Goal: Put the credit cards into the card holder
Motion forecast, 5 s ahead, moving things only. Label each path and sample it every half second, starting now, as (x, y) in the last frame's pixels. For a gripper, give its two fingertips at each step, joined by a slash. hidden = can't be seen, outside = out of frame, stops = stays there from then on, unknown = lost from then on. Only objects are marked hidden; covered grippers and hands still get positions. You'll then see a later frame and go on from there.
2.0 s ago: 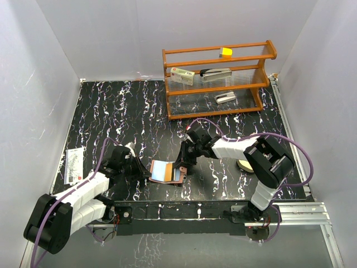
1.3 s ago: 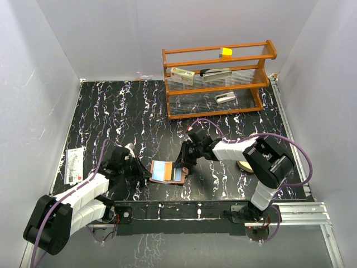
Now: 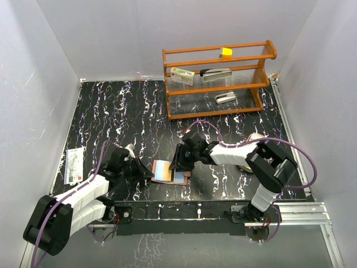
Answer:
beige oval card tray: (253, 153) (253, 153) (253, 153) (253, 153) (253, 153) (253, 153) (254, 153) (254, 152) (255, 151) (257, 148) (257, 147)
robot's right gripper: (170, 168)/(176, 170) (163, 166)/(168, 168) (165, 161)/(171, 161) (191, 134)/(198, 133) (230, 125)/(238, 122) (246, 139)/(255, 133) (252, 148)/(261, 141) (255, 145)/(263, 139) (256, 145)/(261, 141) (259, 143)/(260, 142) (249, 134)/(250, 133)

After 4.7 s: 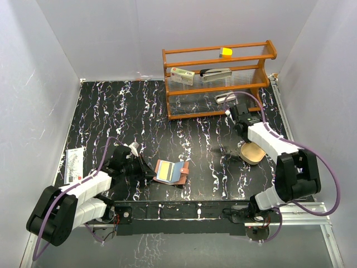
orange credit card: hidden hidden (191, 138) (173, 150) (167, 153) (166, 156) (166, 162) (165, 167) (166, 169) (168, 171) (168, 173)
robot's left gripper: (155, 174)/(156, 174) (155, 174)/(156, 173) (152, 172)/(156, 169) (151, 156)/(159, 151) (160, 153)/(163, 150) (162, 152)/(162, 152) (158, 159)/(158, 158) (161, 164)/(161, 163) (163, 167)/(163, 167) (164, 169)/(165, 169) (164, 170)/(164, 170)
robot's right gripper: (256, 139)/(257, 138) (234, 128)/(236, 128) (192, 136)/(193, 136) (175, 151)/(176, 151) (171, 151)/(172, 151) (171, 151)/(173, 152) (177, 156)/(180, 157) (179, 165)/(184, 166) (184, 169)/(187, 169) stops

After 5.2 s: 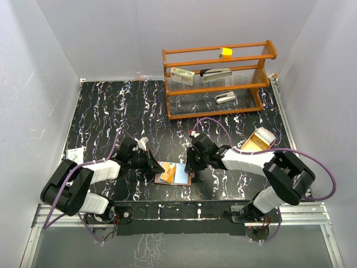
orange credit card: (168, 173) (170, 174) (172, 173) (172, 172) (173, 172) (174, 172) (176, 174) (180, 175) (182, 174) stops
robot's left gripper: (164, 171)/(164, 170) (166, 172)/(167, 172) (167, 171)/(168, 170) (168, 170)/(169, 169) (170, 171)/(171, 171) (166, 169)/(172, 167) (169, 170)/(175, 168) (174, 173)/(180, 171) (176, 170)/(183, 168) (165, 164)/(173, 161) (159, 169)/(166, 166)
robot's right gripper: (185, 170)/(189, 170) (185, 170)/(189, 170) (185, 170)/(189, 170) (187, 172)/(190, 172) (187, 172)/(190, 172) (188, 170)/(191, 170) (190, 174)/(193, 174) (189, 173)/(192, 173) (192, 171)/(196, 171) (187, 163)/(192, 164) (175, 167)/(181, 167)

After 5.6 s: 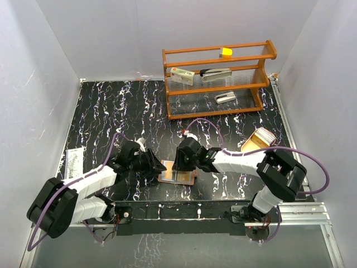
gold card with black stripe: (170, 172) (170, 172) (170, 172) (170, 172) (170, 172) (170, 172) (170, 172) (170, 172) (171, 171) (173, 171) (177, 172)
robot's left gripper: (161, 172)/(166, 168) (159, 171)/(165, 167) (163, 169)/(169, 165) (163, 169)/(169, 165) (166, 167)/(172, 163) (162, 167)/(169, 163) (162, 169)/(169, 165) (164, 168)/(170, 164) (167, 167)/(172, 163) (168, 166)/(173, 163) (173, 171)/(178, 167)
robot's right gripper: (173, 168)/(178, 168) (174, 170)/(177, 170) (174, 170)/(177, 170) (174, 170)/(177, 170) (174, 170)/(176, 170) (174, 170)/(176, 170) (174, 170)/(176, 170) (174, 170)/(176, 170) (175, 170)/(178, 170) (179, 163)/(184, 163) (197, 143)/(205, 142)

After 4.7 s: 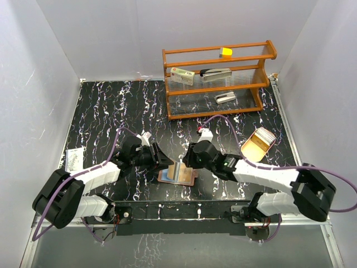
gold card with black stripe: (173, 171) (179, 172) (185, 173) stops
robot's left gripper: (169, 166)/(173, 163) (175, 172)/(181, 169) (176, 172)/(183, 168) (169, 165)/(180, 162) (158, 166)/(174, 164) (156, 167)/(173, 165) stops
robot's right gripper: (184, 159)/(189, 159) (203, 136)/(212, 134) (229, 125)/(239, 123) (241, 132)/(252, 128) (251, 136)/(262, 131) (257, 137)/(268, 131) (257, 137)/(268, 131) (258, 136)/(265, 132) (259, 135)/(264, 133) (260, 133)/(262, 132) (256, 138)/(265, 133)

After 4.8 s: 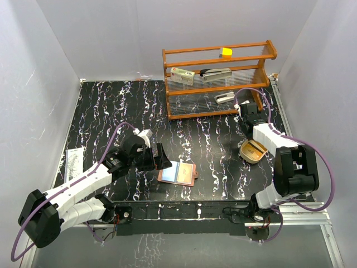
orange credit card: hidden hidden hidden hidden (229, 132) (226, 129) (200, 148) (184, 157) (180, 155) (184, 165) (184, 168)
robot's left gripper: (155, 166)/(172, 164) (155, 166)/(171, 164) (155, 166)/(171, 165) (153, 167)/(170, 165) (156, 166)/(172, 164) (159, 165)/(174, 162) (157, 166)/(168, 164) (162, 167)/(171, 165) (173, 167)/(178, 163) (160, 166)/(167, 164) (157, 177)/(161, 175)
robot's right gripper: (256, 135)/(264, 131) (259, 138)/(265, 135) (261, 136)/(265, 134) (254, 133)/(255, 133) (232, 123)/(234, 123) (229, 123)/(231, 122) (202, 143)/(203, 143) (186, 154)/(187, 154) (182, 149)/(183, 150) (187, 161)/(188, 161) (187, 164)/(187, 165)

